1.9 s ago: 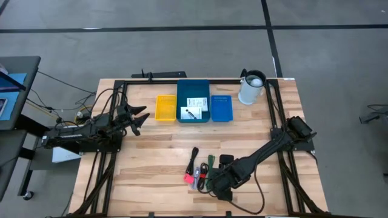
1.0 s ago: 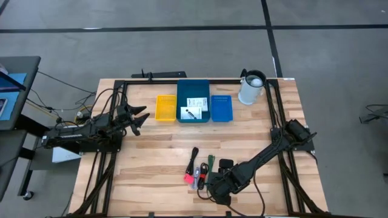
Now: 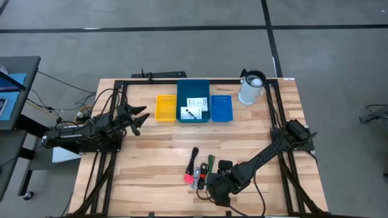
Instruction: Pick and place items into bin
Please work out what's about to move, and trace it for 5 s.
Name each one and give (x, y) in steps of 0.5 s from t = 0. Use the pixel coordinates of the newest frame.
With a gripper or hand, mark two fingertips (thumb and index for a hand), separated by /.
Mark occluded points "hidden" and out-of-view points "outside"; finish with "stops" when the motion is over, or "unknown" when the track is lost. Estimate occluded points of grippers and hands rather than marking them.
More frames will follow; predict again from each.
robot's right gripper: (217, 190)/(218, 180) (217, 189)/(218, 180) (216, 190)/(217, 181) (215, 189)/(216, 181) (216, 188)/(217, 181) (217, 186)/(218, 180) (220, 173)/(221, 167) (218, 148)/(218, 142) (217, 120)/(218, 114) (223, 99)/(224, 93) (224, 104)/(225, 99)

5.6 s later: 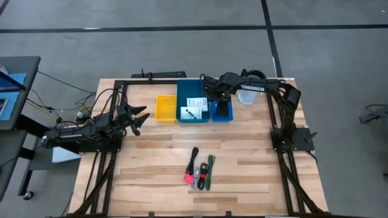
robot's right gripper: (222, 107)/(223, 102) (224, 108)/(225, 101) (215, 115)/(217, 107) (197, 141)/(200, 133) (188, 166)/(193, 158) (188, 179)/(192, 171) (188, 183)/(192, 174) stops

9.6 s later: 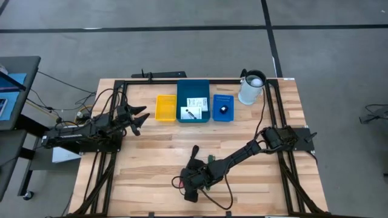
pink adapter: (184, 183) hidden hidden hidden hidden hidden hidden (220, 111) (222, 105) stops
hand on the left: outside outside outside outside outside outside outside outside outside (287, 28)/(284, 29) (315, 87)/(311, 84)
robot's right gripper: (184, 185)/(186, 177) (184, 184)/(186, 177) (184, 181)/(186, 174) (189, 173)/(190, 166) (196, 158)/(197, 151) (209, 142)/(210, 135) (219, 126)/(219, 119) (224, 114)/(226, 108) (222, 106)/(225, 99) (218, 115)/(222, 108) (221, 138)/(225, 129)

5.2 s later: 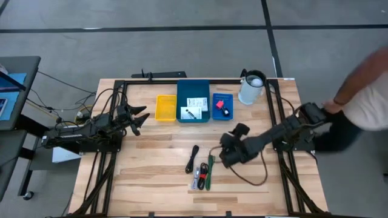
robot's left gripper: (146, 107)/(149, 113) (146, 107)/(149, 113) (146, 106)/(148, 111) (152, 120)/(152, 125) (158, 133)/(157, 139) (164, 123)/(166, 131) (171, 129)/(172, 138) (172, 142)/(173, 150) (179, 148)/(174, 156) (186, 152)/(179, 157) (192, 155)/(185, 158)

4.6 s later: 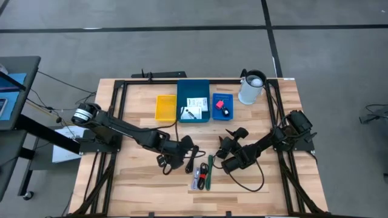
plain black bundled cable: (192, 159) (192, 159) (192, 159) (192, 159) (192, 159) (192, 159) (191, 159) (190, 151) (183, 135) (174, 117) (164, 97)
robot's left gripper: (188, 153)/(181, 157) (192, 155)/(185, 158) (195, 158)/(187, 160) (195, 157)/(187, 158) (196, 159)/(189, 159) (195, 162)/(188, 162) (195, 161)/(189, 161) (193, 153)/(193, 153) (190, 145)/(189, 145) (184, 124)/(183, 125) (167, 98)/(167, 99)

